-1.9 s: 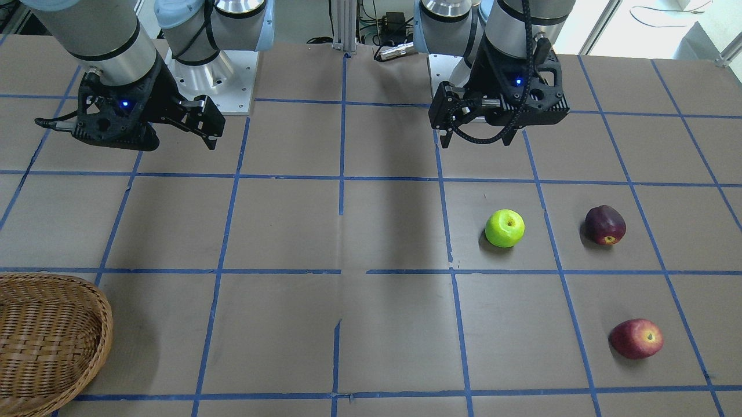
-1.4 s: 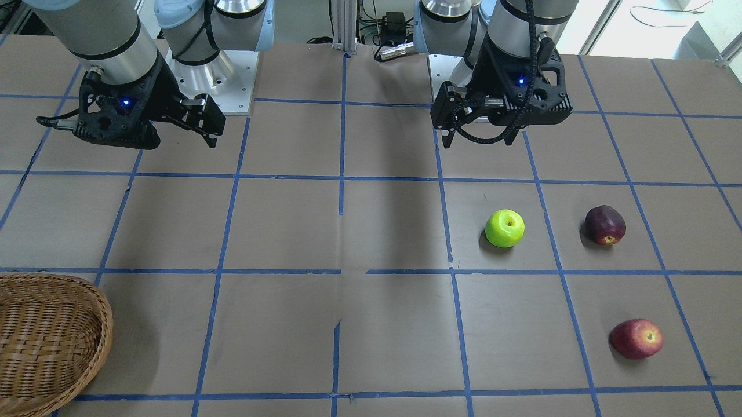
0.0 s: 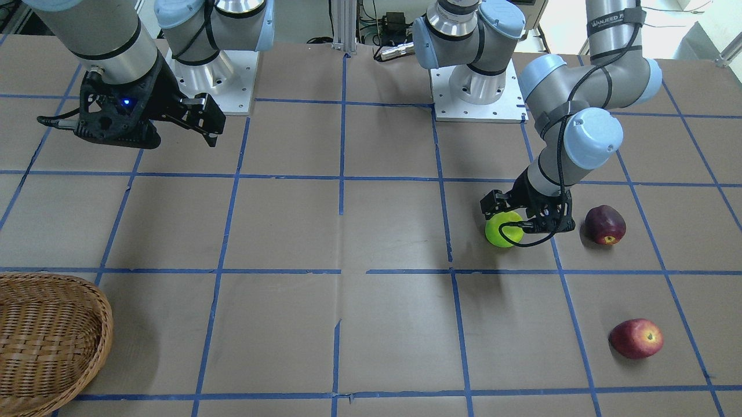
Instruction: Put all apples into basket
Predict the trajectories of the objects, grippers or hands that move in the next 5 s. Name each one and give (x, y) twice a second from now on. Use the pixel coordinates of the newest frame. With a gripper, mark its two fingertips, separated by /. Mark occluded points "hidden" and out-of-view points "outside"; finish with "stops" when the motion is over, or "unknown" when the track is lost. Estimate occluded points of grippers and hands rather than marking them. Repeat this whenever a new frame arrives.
green apple: (504, 228) (476, 236) (447, 244) (417, 252) (381, 258) (344, 265) (334, 266) (334, 266) (334, 266) (334, 266) (324, 271)
robot's left gripper: (523, 217)/(485, 218) (518, 227)/(484, 228) (504, 236)/(473, 241) (409, 244)/(377, 256) (351, 253)/(320, 268) (365, 246)/(327, 264) (475, 238)/(432, 248) (588, 241)/(543, 238) (633, 230)/(592, 222) (625, 231)/(587, 224) (619, 233)/(583, 226)
robot's right gripper: (213, 143)/(157, 137) (210, 145)/(154, 139) (209, 149)/(154, 143) (215, 164)/(162, 158) (213, 173)/(159, 167) (217, 203)/(163, 198) (262, 234)/(212, 231) (329, 240)/(283, 237) (354, 249)/(311, 247) (355, 257)/(314, 256) (346, 269)/(306, 267)

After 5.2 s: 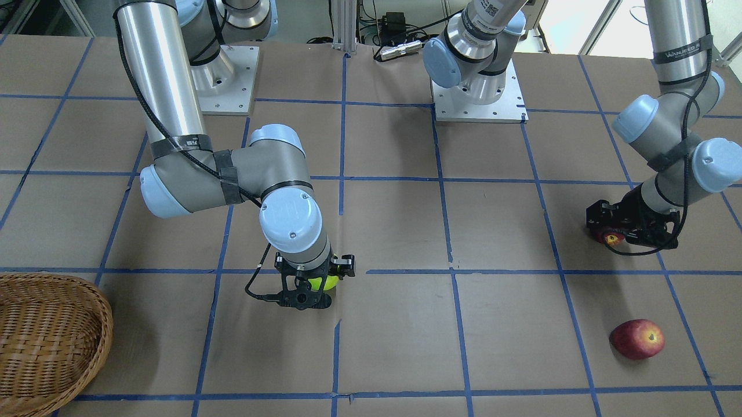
green apple: (320, 273) (180, 272) (86, 271) hidden hidden hidden hidden hidden hidden hidden hidden
dark purple apple: (606, 227) (579, 231) (520, 236) (414, 243) (374, 253) (334, 263) stops
robot's left gripper: (619, 233)/(585, 227) (608, 232)/(578, 228) (529, 236)/(498, 240) (408, 236)/(378, 248) (362, 242)/(334, 256) (383, 247)/(350, 266) (495, 272)/(453, 282) (631, 325)/(584, 322) (673, 347)/(628, 342) (657, 344)/(617, 340) (639, 331)/(605, 327)
robot's right gripper: (338, 273)/(301, 271) (245, 275)/(201, 270) (67, 289)/(12, 287) outside outside outside (136, 274)/(81, 276) (290, 254)/(241, 261) (349, 243)/(306, 256) (357, 247)/(317, 261) (356, 253)/(317, 266)

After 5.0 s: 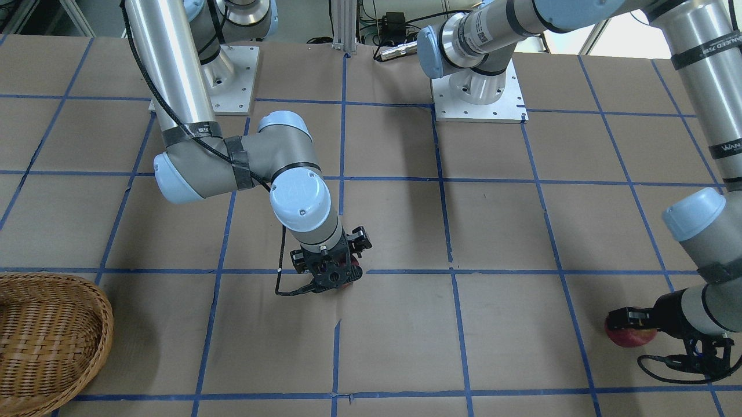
dark purple apple: (337, 265) (223, 279) (109, 293) (19, 317) (8, 326) (3, 331) stops
red apple: (631, 328) (525, 291) (418, 255) (346, 248) (338, 256) (335, 263) stops
robot's left gripper: (638, 330)/(604, 327) (564, 284)/(531, 285) (440, 248)/(407, 254) (362, 243)/(330, 251) (362, 254)/(321, 264) (420, 217)/(375, 226) (473, 150)/(423, 155) (505, 134)/(455, 141) (511, 140)/(460, 147) stops
robot's right gripper: (356, 253)/(317, 266) (313, 258)/(278, 266) (148, 280)/(104, 277) (42, 306)/outside (18, 326)/outside (19, 321)/outside (113, 289)/(54, 292) (269, 264)/(220, 264) (332, 251)/(289, 246) (347, 253)/(306, 248) (353, 255)/(313, 250)

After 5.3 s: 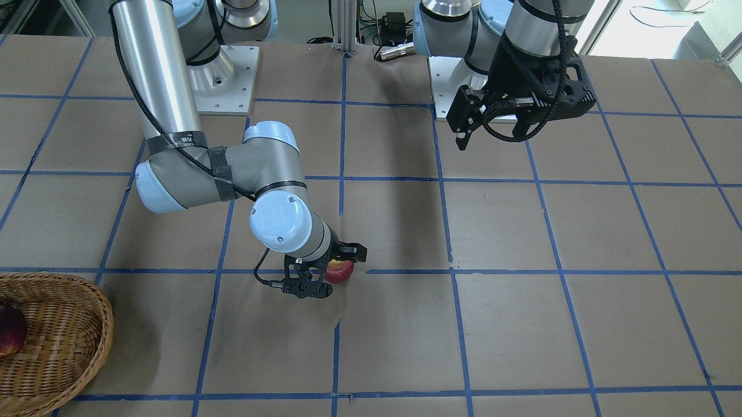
red apple: (336, 265) (333, 272) (238, 283) (131, 295) (82, 310) (65, 326) (48, 342) (39, 349) stops
robot's right gripper: (353, 256)/(315, 251) (350, 263)/(317, 259) (300, 274)/(261, 268) (173, 283)/(126, 280) (75, 307)/(25, 307) (57, 324)/(9, 326) (65, 325)/(14, 326) (69, 299)/(8, 303) (135, 212)/(69, 215) (195, 161)/(135, 162) (196, 146)/(135, 147)

